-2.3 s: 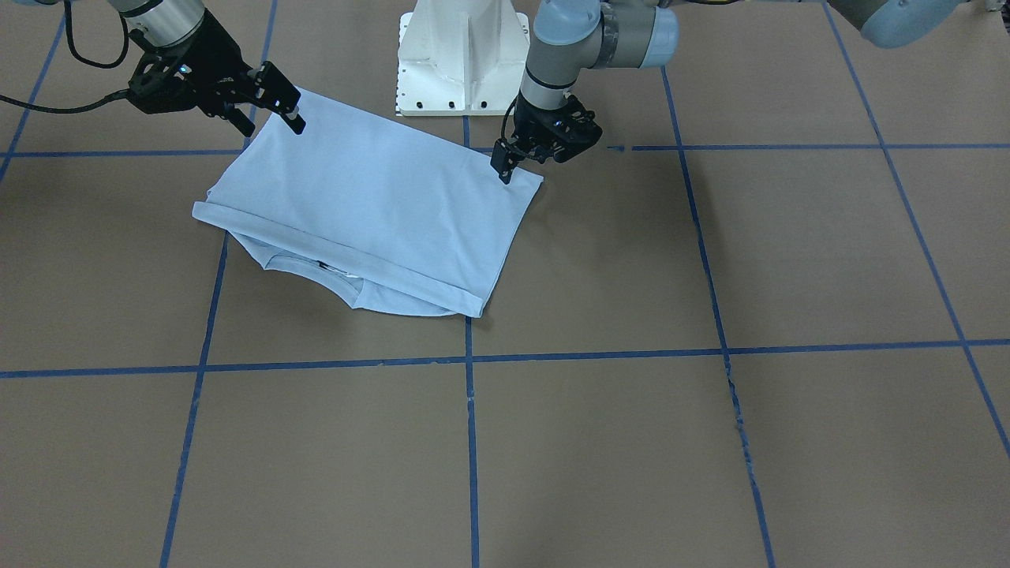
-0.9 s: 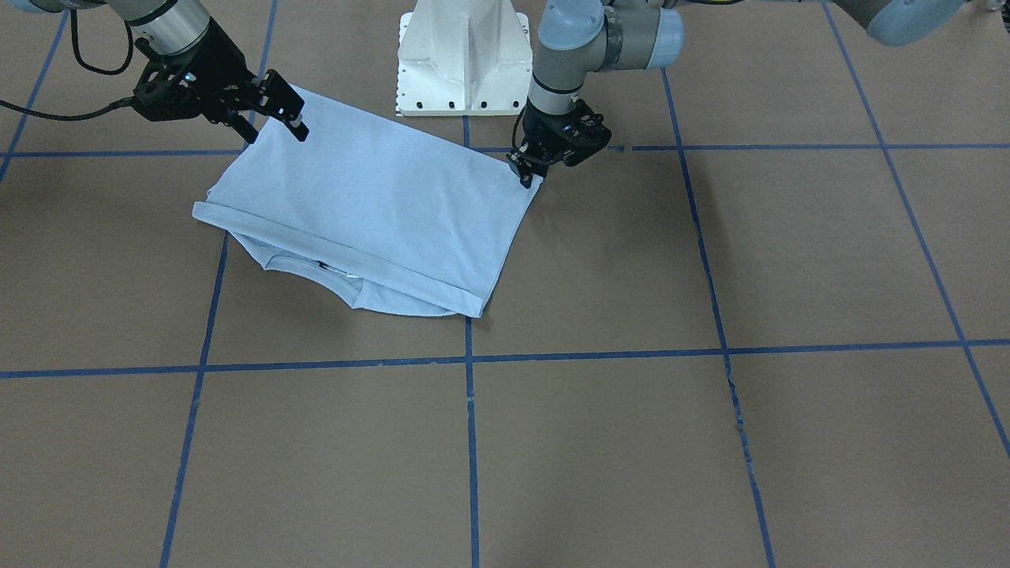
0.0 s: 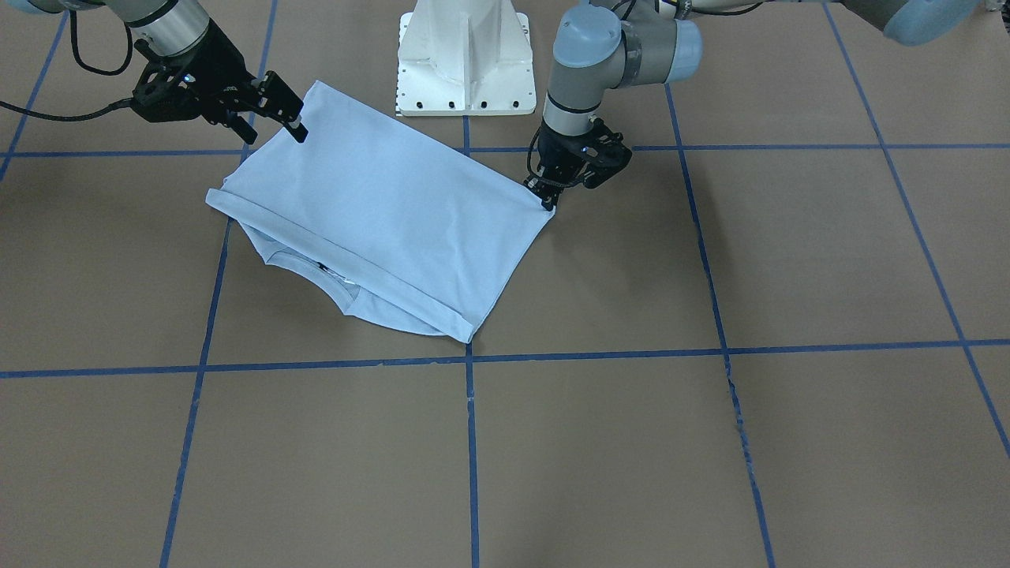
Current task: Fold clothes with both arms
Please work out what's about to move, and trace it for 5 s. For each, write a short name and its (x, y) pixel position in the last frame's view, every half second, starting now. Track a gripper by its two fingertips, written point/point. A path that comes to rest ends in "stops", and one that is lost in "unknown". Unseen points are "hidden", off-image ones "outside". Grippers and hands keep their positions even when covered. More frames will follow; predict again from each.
light blue T-shirt: (385, 216) (405, 236) (432, 273) (456, 310) (469, 333) (480, 352) stops
robot's left gripper: (548, 210)/(547, 210) (572, 277)/(571, 277) (585, 365)/(584, 365) (585, 439)/(584, 439) (591, 483)/(590, 483) (608, 488)/(573, 496) (645, 468)/(587, 484) (675, 409)/(615, 420) (689, 366)/(630, 373) (682, 358)/(623, 365) (675, 355)/(616, 361)
robot's right gripper: (304, 140)/(257, 143) (303, 143)/(256, 145) (304, 147)/(257, 149) (303, 153)/(256, 153) (311, 156)/(264, 157) (311, 163)/(264, 163) (331, 188)/(283, 188) (382, 215)/(327, 219) (417, 203)/(362, 214) stops

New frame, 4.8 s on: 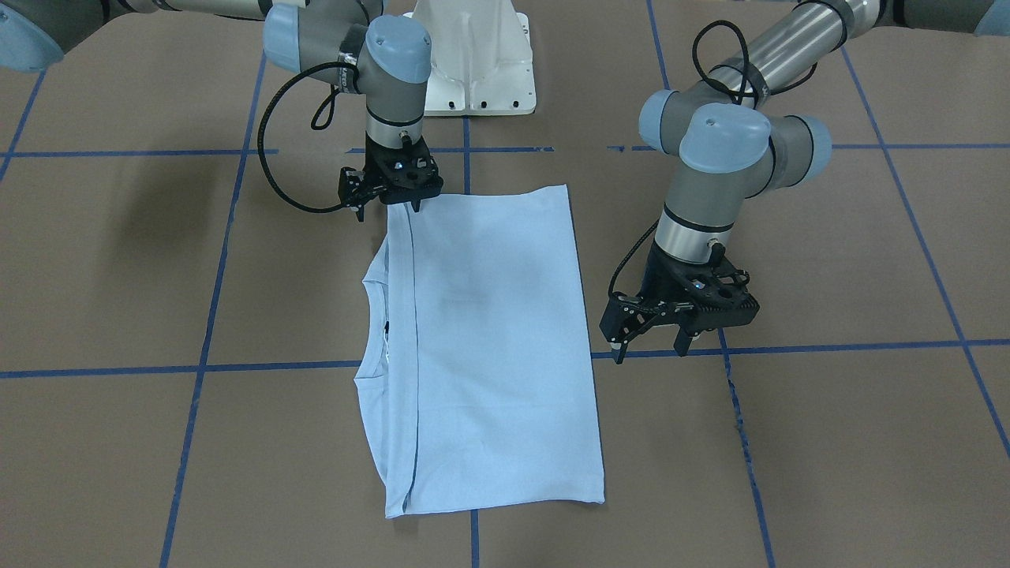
robot's left gripper: (676, 356)/(617, 362) (674, 354)/(615, 360) (674, 355)/(616, 360) (671, 354)/(613, 359) (667, 352)/(608, 357) (661, 351)/(603, 355) (660, 350)/(601, 354) (627, 303)/(573, 304) (579, 233)/(535, 244) (575, 191)/(536, 211) (579, 188)/(541, 210)
robot's right gripper: (413, 211)/(362, 220) (414, 209)/(365, 218) (409, 212)/(361, 220) (400, 217)/(351, 225) (384, 227)/(334, 235) (362, 238)/(310, 246) (356, 246)/(301, 255) (376, 232)/(317, 245) (390, 187)/(331, 202) (389, 173)/(329, 184) (389, 175)/(330, 184)

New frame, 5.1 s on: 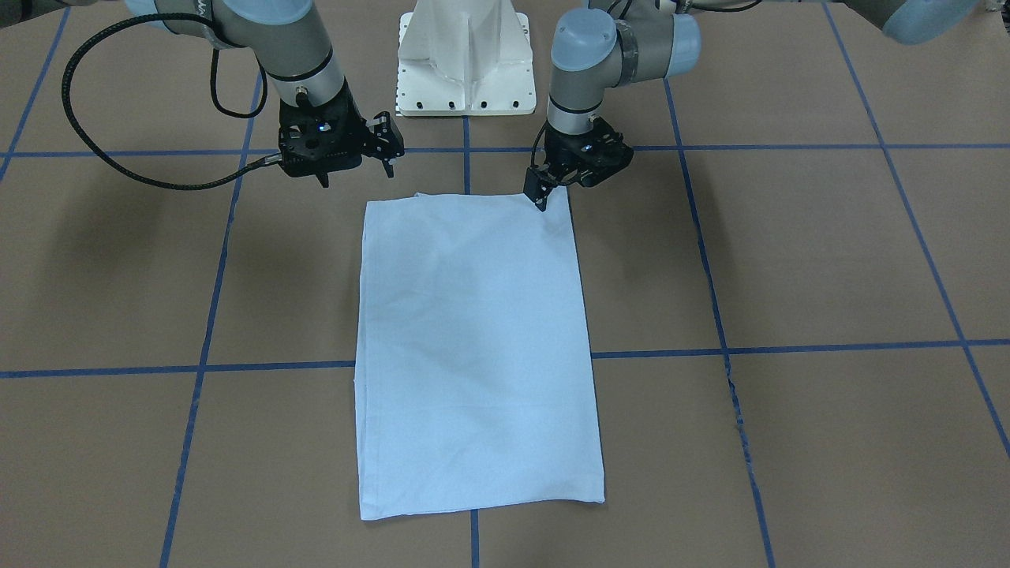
robot's left gripper: (579, 189)/(541, 210) (571, 193)/(545, 208) (570, 195)/(546, 209) (560, 201)/(553, 205) (554, 198)/(553, 199) (544, 189)/(542, 189) stops
robot's right gripper: (389, 175)/(330, 184) (390, 174)/(331, 184) (389, 175)/(330, 185) (389, 175)/(330, 185) (388, 175)/(329, 185) (399, 171)/(343, 166) (420, 174)/(376, 158) (424, 198)/(384, 177) (429, 209)/(389, 186) stops

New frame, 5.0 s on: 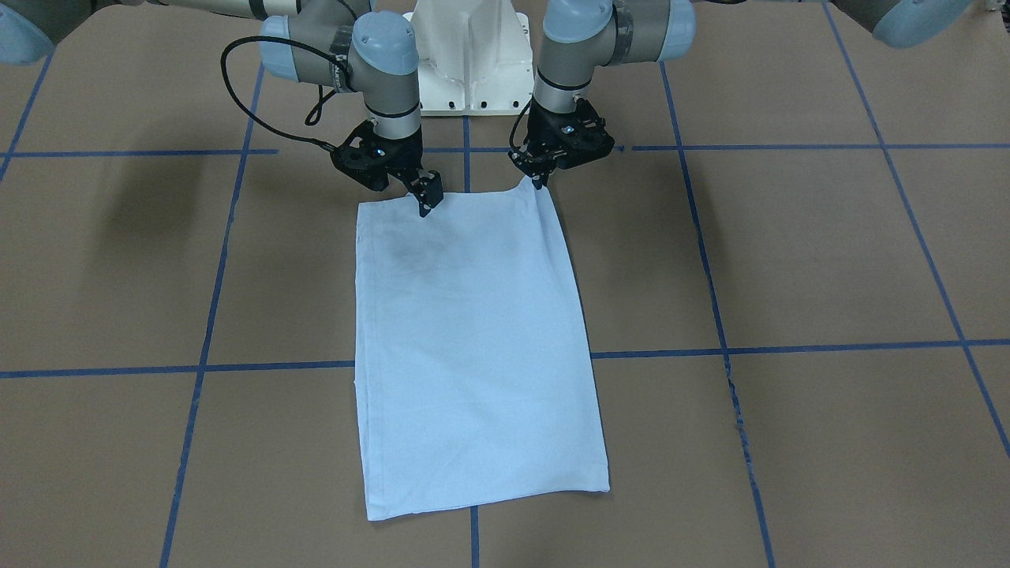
light blue T-shirt: (477, 350) (477, 350) (477, 350) (477, 349) (477, 347) (475, 312) (473, 277) (470, 242) (471, 255) (471, 275) (472, 294)
robot's left gripper: (538, 188)/(537, 188) (538, 188)/(537, 188) (538, 188)/(537, 188) (538, 188)/(537, 188) (538, 188)/(536, 189) (536, 187)/(534, 188) (531, 159)/(530, 159) (547, 96)/(546, 97) (528, 102)/(527, 102) (542, 168)/(540, 168) (547, 256)/(546, 256)
robot's right gripper: (424, 214)/(385, 191) (423, 214)/(384, 190) (420, 213)/(385, 192) (418, 212)/(390, 195) (411, 211)/(398, 202) (413, 205)/(411, 203) (418, 184)/(416, 183) (418, 112)/(415, 111) (414, 129)/(412, 128) (416, 196)/(414, 195) (424, 260)/(422, 259)

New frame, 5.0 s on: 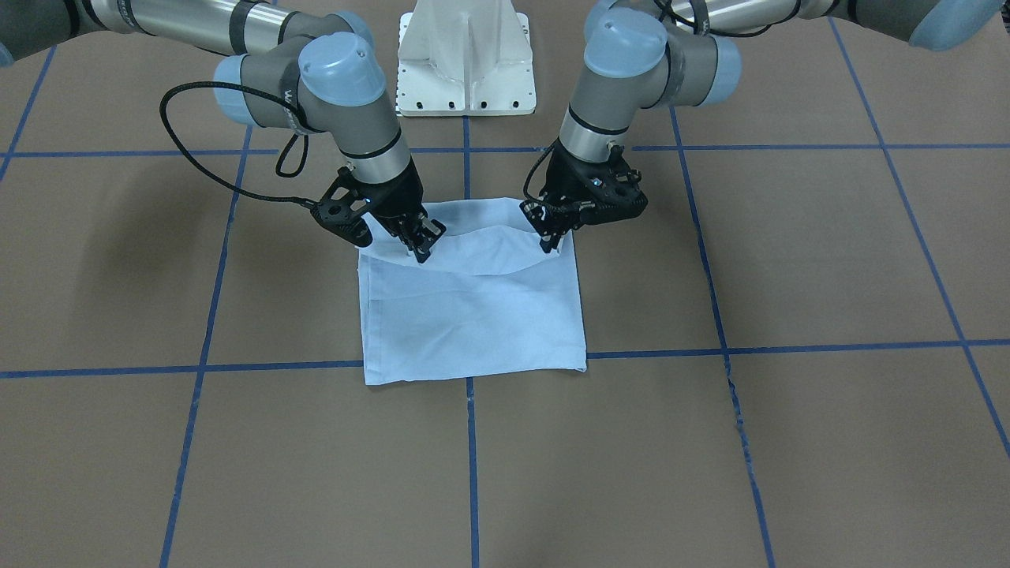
light blue T-shirt: (472, 293) (468, 311) (465, 328) stops
robot's left gripper: (547, 254)/(546, 254) (559, 296)/(558, 296) (575, 348)/(574, 348) (612, 366)/(571, 378) (623, 360)/(571, 372) (651, 340)/(597, 347) (650, 329)/(596, 333) stops
robot's right gripper: (424, 258)/(422, 257) (425, 295)/(422, 294) (415, 345)/(413, 343) (398, 401)/(368, 381) (424, 389)/(374, 359) (449, 337)/(398, 313) (443, 321)/(388, 305) (417, 333)/(359, 324) (400, 349)/(340, 342) (392, 360)/(331, 354) (403, 368)/(343, 363)

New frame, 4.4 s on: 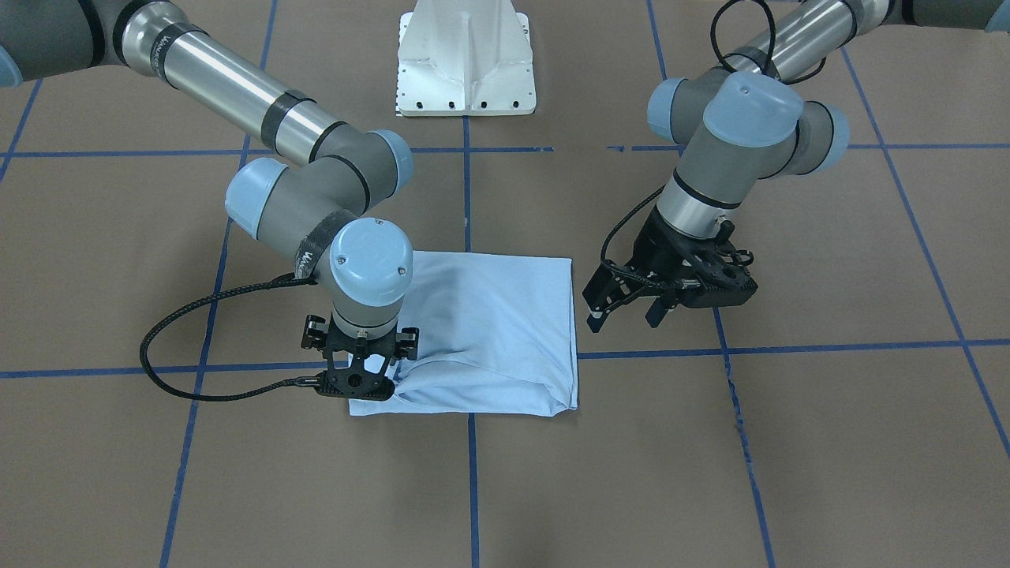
robot's left gripper: (647, 326)/(592, 329) (647, 326)/(593, 329) (647, 326)/(592, 329) (646, 326)/(591, 329) (644, 325)/(589, 329) (665, 308)/(610, 308) (778, 294)/(716, 292) (997, 286)/(917, 280) outside outside outside
robot's right gripper: (390, 359)/(330, 353) (401, 365)/(340, 360) (403, 375)/(342, 370) (374, 394)/(311, 391) (354, 409)/(289, 407) (331, 412)/(260, 412) (169, 393)/(85, 400) outside outside outside outside

